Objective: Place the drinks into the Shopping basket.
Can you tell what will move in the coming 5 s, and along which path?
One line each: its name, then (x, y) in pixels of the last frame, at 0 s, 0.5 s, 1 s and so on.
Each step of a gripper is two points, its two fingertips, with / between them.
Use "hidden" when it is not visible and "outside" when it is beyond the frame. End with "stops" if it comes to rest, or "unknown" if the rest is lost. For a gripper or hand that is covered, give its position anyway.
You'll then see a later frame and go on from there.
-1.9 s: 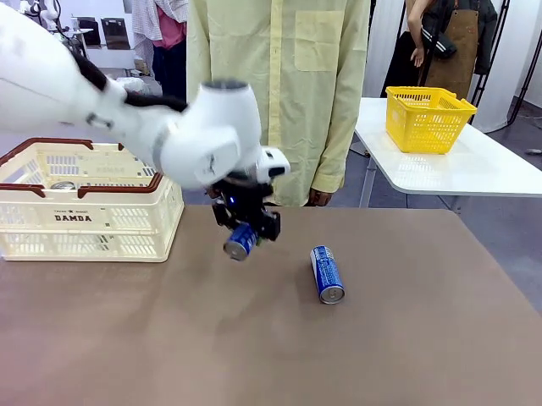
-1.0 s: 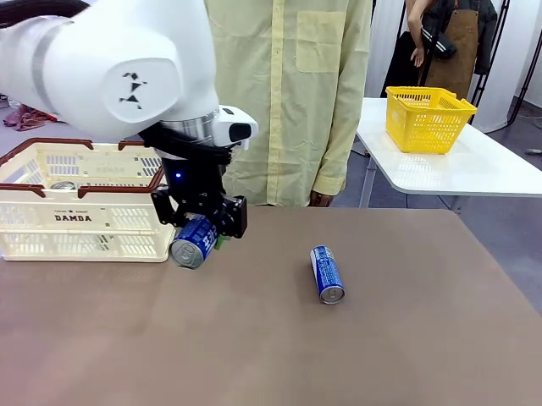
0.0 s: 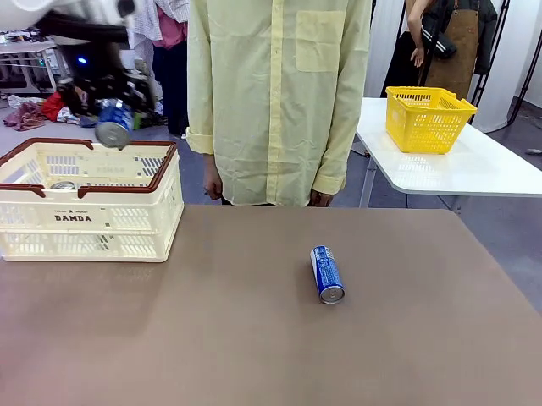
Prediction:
blue drink can: (115, 123) (95, 140) (87, 148) (90, 150) (101, 167) (108, 181) (112, 188) (115, 195) (115, 195) (135, 217) (135, 217)
robot's left gripper: (140, 131)/(115, 132) (110, 145)/(88, 147) (110, 156)/(88, 158) (113, 155)/(92, 154) (121, 174)/(103, 174) (129, 189)/(112, 189) (132, 197)/(116, 196) (135, 205)/(118, 205) (135, 204)/(118, 204) (140, 201)/(115, 201) (142, 196)/(110, 196)

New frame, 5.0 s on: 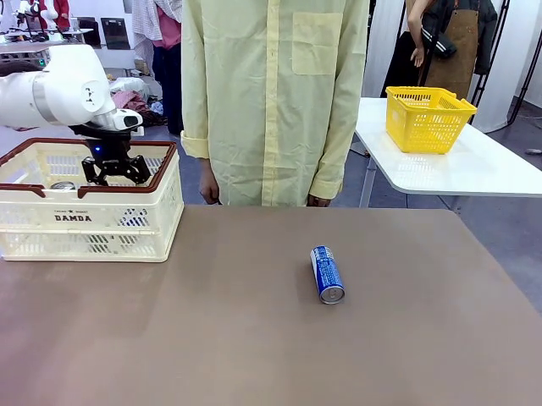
robot's left gripper: (142, 196)/(110, 196) (136, 171)/(104, 172) (61, 115)/(26, 125) outside outside outside outside outside outside outside outside

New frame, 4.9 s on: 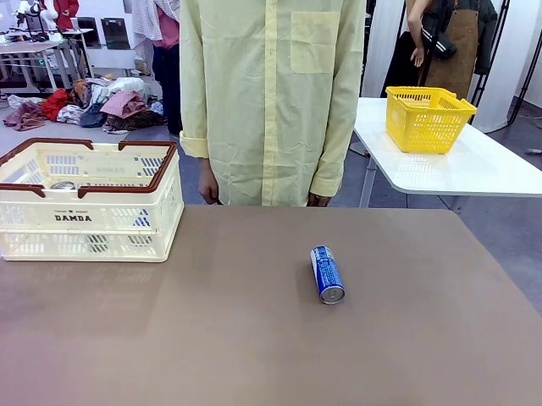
robot's left gripper: outside (126, 179)/(116, 209) (261, 222)/(233, 242) (270, 230)/(241, 250) (275, 222)/(245, 244) (319, 211)/(281, 234) (319, 211)/(281, 234) (326, 217)/(286, 237) (296, 231)/(251, 245) (358, 241)/(312, 246) (382, 245)/(337, 245)

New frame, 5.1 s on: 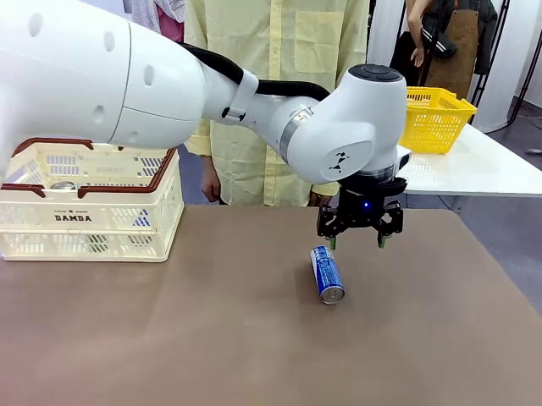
blue drink can: (327, 275) (327, 275) (327, 275) (327, 275) (327, 271) (326, 265) (325, 258) (325, 228) (317, 219) (307, 224) (263, 188)
robot's left gripper: (380, 246)/(335, 246) (358, 253)/(317, 253) (349, 274)/(309, 277) (340, 279)/(302, 282) (339, 282)/(308, 284) (335, 284)/(313, 285) (334, 279)/(312, 280) (345, 228)/(316, 230) (326, 233)/(290, 232) (328, 239)/(292, 239) (287, 188)/(252, 187)

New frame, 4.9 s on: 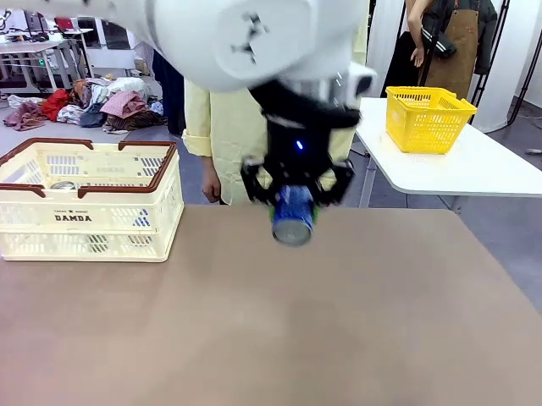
blue drink can: (294, 209) (141, 107) (95, 122) (77, 135) (81, 141) (89, 143) (99, 156) (111, 180) (114, 191) (115, 197) (118, 210)
robot's left gripper: (307, 215)/(272, 213) (168, 118)/(135, 117) (92, 140)/(60, 142) (98, 144)/(66, 148) (99, 150)/(68, 152) (106, 150)/(81, 151) (114, 163)/(92, 165) (126, 186)/(106, 189) (134, 197)/(114, 200) (134, 204)/(114, 206) (138, 206)/(112, 209)

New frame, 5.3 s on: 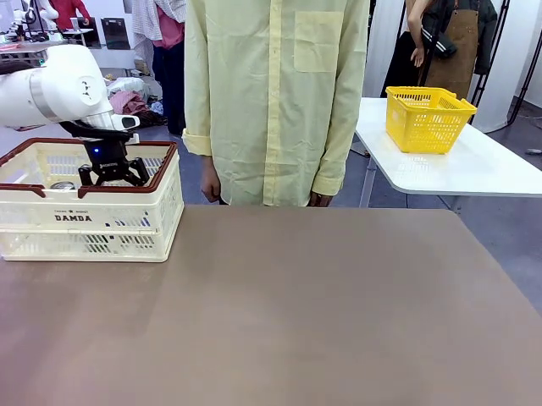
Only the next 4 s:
robot's left gripper: (141, 201)/(108, 205) (140, 185)/(106, 189) (121, 121)/(84, 131) (57, 85)/(35, 117) outside outside outside stops

